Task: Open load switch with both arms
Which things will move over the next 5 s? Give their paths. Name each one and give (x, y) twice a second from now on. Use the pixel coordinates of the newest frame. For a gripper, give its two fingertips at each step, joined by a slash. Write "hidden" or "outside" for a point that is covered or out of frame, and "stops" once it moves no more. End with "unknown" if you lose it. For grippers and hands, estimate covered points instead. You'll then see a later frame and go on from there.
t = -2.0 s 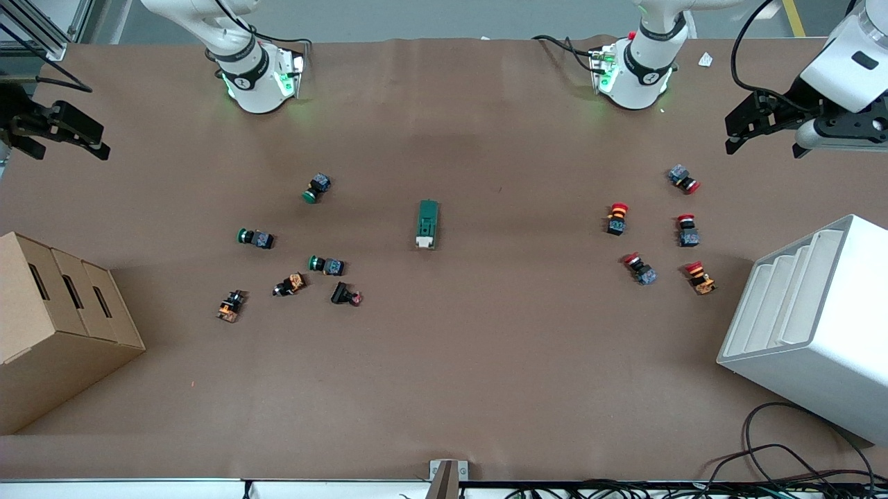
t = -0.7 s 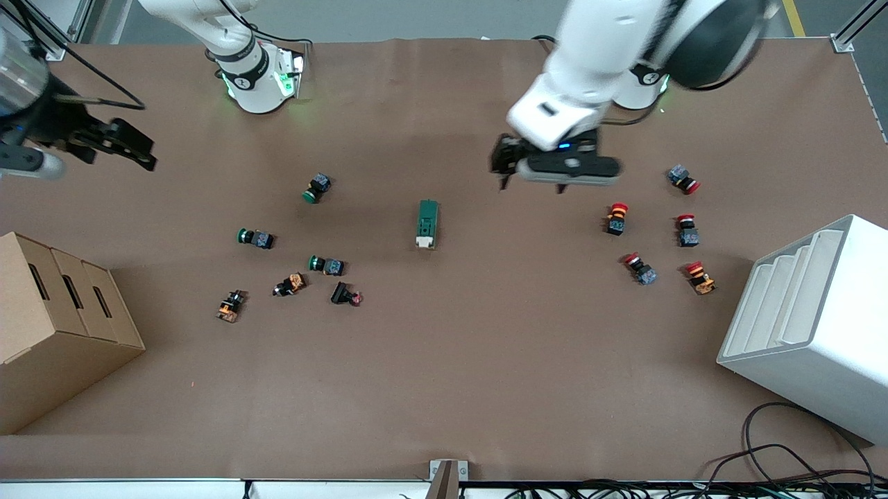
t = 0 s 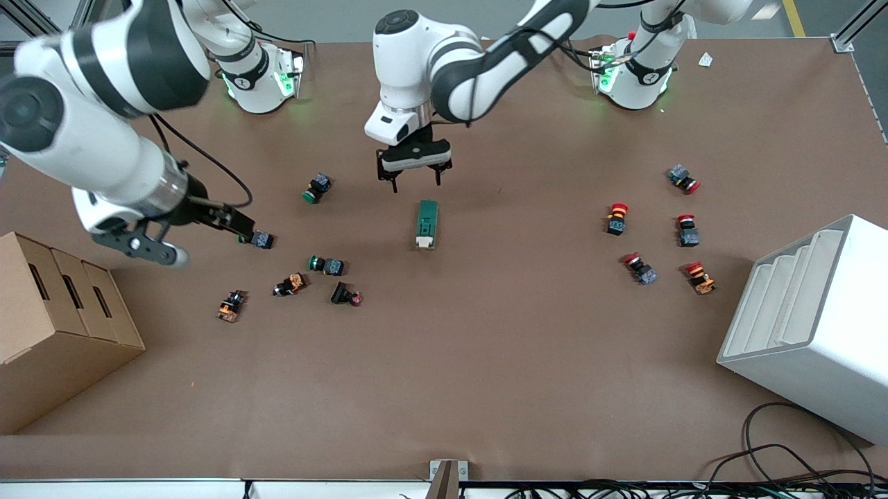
robot's left gripper: (396, 191)/(436, 184) (397, 194)/(432, 187) (403, 203)/(437, 201) (415, 209)/(449, 208) stops
robot's right gripper: (201, 218)/(247, 232) (242, 243)/(283, 261) (294, 250)/(331, 270) (342, 240)/(368, 270) (381, 230)/(395, 264) (400, 225)/(411, 258) (414, 218)/(425, 252) (418, 201)/(430, 235) (416, 191)/(429, 225) (417, 173)/(431, 206) (417, 169)/(431, 202)

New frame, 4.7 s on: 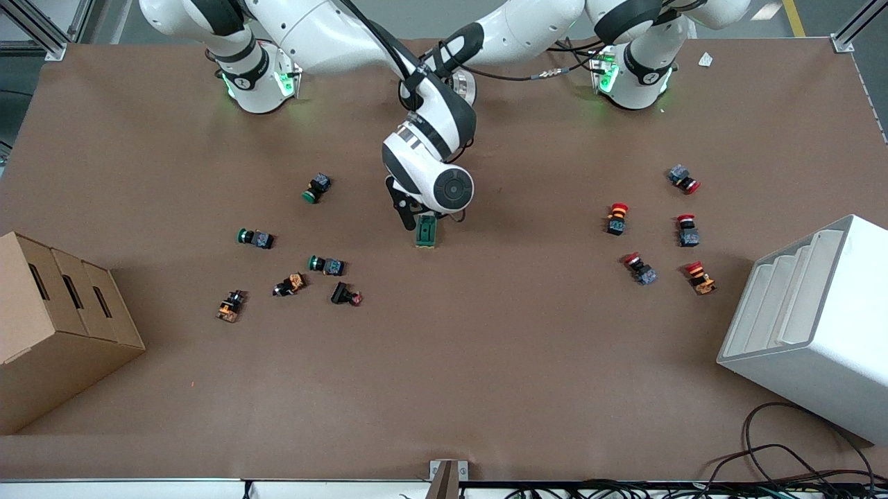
robot's left gripper: (415, 207)/(448, 208) (415, 207)/(448, 208) (415, 208)/(448, 209) (412, 208)/(445, 204) (405, 209)/(443, 198) (450, 229)/(497, 215) (568, 241)/(625, 230) (701, 216)/(766, 216) (732, 182)/(794, 185) (723, 162)/(784, 167) (719, 157)/(779, 162)
robot's right gripper: (418, 169)/(432, 202) (413, 171)/(428, 203) (393, 187)/(412, 218) (327, 229)/(360, 254) (256, 267)/(299, 279) (161, 282)/(211, 284) (112, 274)/(166, 275) (77, 266)/(134, 269) (72, 248)/(130, 251) (53, 221)/(113, 225) (43, 195)/(103, 199)

